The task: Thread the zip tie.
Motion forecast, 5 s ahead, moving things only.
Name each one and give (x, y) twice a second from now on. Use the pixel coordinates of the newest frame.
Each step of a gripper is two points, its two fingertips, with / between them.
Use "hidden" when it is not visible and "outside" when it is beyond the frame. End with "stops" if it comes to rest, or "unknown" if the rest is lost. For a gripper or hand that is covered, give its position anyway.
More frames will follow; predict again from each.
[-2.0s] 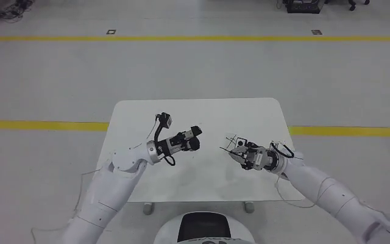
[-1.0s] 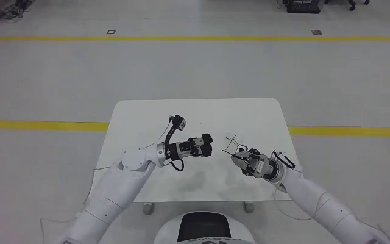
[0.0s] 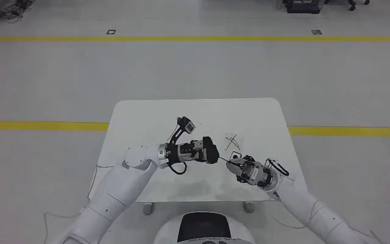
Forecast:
black zip tie: (230, 162) (231, 159) (230, 159) (231, 159) (230, 159) (229, 159) (229, 159) (227, 157) (222, 152) (214, 147) (209, 145)
robot's left gripper: (218, 155)/(210, 141) (217, 154)/(211, 142) (219, 153)/(219, 144) (219, 152)/(219, 145) (221, 154)/(221, 149) (222, 155)/(223, 152) (224, 157)/(224, 155) (223, 157)/(223, 157) (213, 146)/(213, 146) (211, 145)/(211, 145) (205, 143)/(205, 143)
robot's right gripper: (229, 162)/(229, 163) (229, 160)/(229, 160) (229, 159)/(229, 159) (229, 158)/(229, 158) (228, 159)/(228, 159) (227, 159)/(227, 160) (227, 159)/(226, 160) (226, 159)/(226, 160) (239, 140)/(223, 172) (239, 138)/(222, 173) (233, 149)/(227, 167)

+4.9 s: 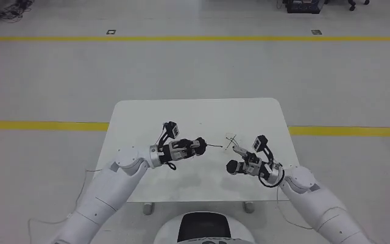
black zip tie: (210, 145) (208, 145) (210, 153) (212, 162) (213, 162) (209, 159) stops
robot's left gripper: (206, 144)/(205, 144) (204, 144)/(204, 144) (204, 151)/(204, 151) (208, 160)/(208, 160) (209, 160)/(209, 160) (205, 157)/(205, 157) stops
robot's right gripper: (234, 147)/(227, 167) (236, 148)/(230, 163) (240, 161)/(235, 171) (247, 162)/(235, 174) (243, 161)/(230, 176) (236, 152)/(224, 167) (226, 158)/(220, 167) (221, 159)/(218, 164) stops

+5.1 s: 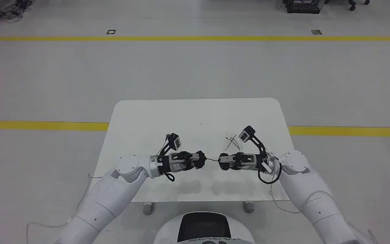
robot's left gripper: (205, 157)/(205, 157) (205, 157)/(205, 157) (203, 166)/(201, 148) (202, 168)/(199, 147) (204, 165)/(209, 146) (206, 162)/(212, 143) (211, 171)/(214, 153) stops

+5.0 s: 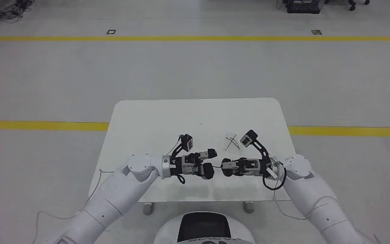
robot's left gripper: (212, 172)/(214, 152) (212, 172)/(214, 152) (212, 171)/(213, 151) (212, 171)/(213, 150) (212, 172)/(213, 151) (213, 174)/(215, 154) (216, 169)/(217, 157) (218, 167)/(218, 163) stops

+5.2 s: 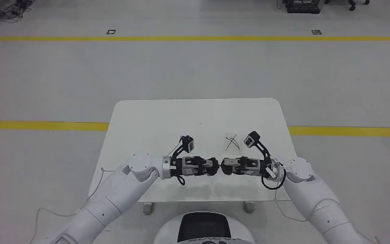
black zip tie: (209, 165) (201, 160) (192, 155) (180, 151) (184, 156) (194, 163) (198, 166) stops
robot's left gripper: (218, 165)/(218, 165) (216, 164)/(216, 164) (200, 152)/(200, 152) (188, 148)/(188, 148) (192, 153)/(191, 153) (203, 162)/(203, 161) (207, 165)/(207, 165) stops
robot's right gripper: (223, 163)/(221, 165) (237, 157)/(227, 170) (237, 157)/(227, 170) (237, 150)/(231, 161) (233, 146)/(243, 151) (234, 144)/(253, 146) (227, 143)/(250, 140) (225, 147)/(250, 137) (223, 150)/(247, 139) (222, 149)/(245, 137) (220, 147)/(243, 134)

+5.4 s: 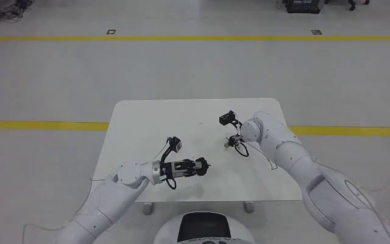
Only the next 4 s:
robot's right gripper: (224, 147)/(243, 136) (232, 146)/(237, 144) (233, 151)/(238, 148) (231, 152)/(237, 148) (232, 151)/(237, 148) stops

